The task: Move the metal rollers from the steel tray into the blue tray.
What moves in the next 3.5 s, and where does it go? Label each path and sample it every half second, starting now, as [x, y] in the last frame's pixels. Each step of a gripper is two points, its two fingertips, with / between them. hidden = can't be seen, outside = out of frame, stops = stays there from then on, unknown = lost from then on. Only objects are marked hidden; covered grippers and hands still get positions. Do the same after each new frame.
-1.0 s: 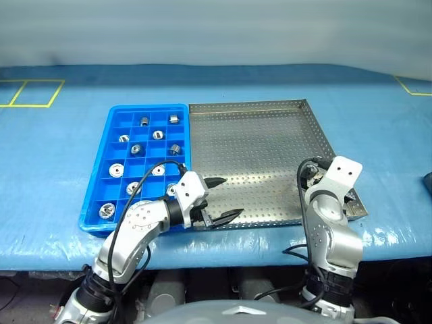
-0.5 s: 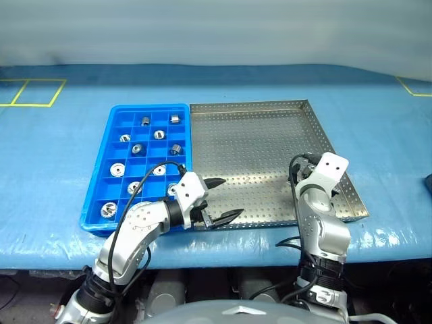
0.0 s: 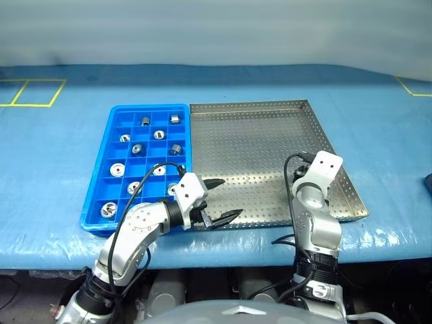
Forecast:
metal roller: hidden hidden [237, 140] [221, 160] [206, 179] [192, 196] [177, 202] [156, 210]
left gripper: [225, 181]/[243, 209] [223, 180]/[242, 208] [175, 156]/[202, 175] [165, 166]/[191, 185] [155, 175]/[181, 195] [149, 180]/[173, 201] [168, 157]/[189, 179] [190, 144]/[210, 166]
right gripper: [304, 186]/[319, 186] [304, 182]/[319, 182] [232, 144]/[243, 138] [213, 163]/[227, 154] [195, 182]/[211, 170] [179, 198]/[200, 178] [219, 179]/[244, 162] [254, 176]/[287, 167]

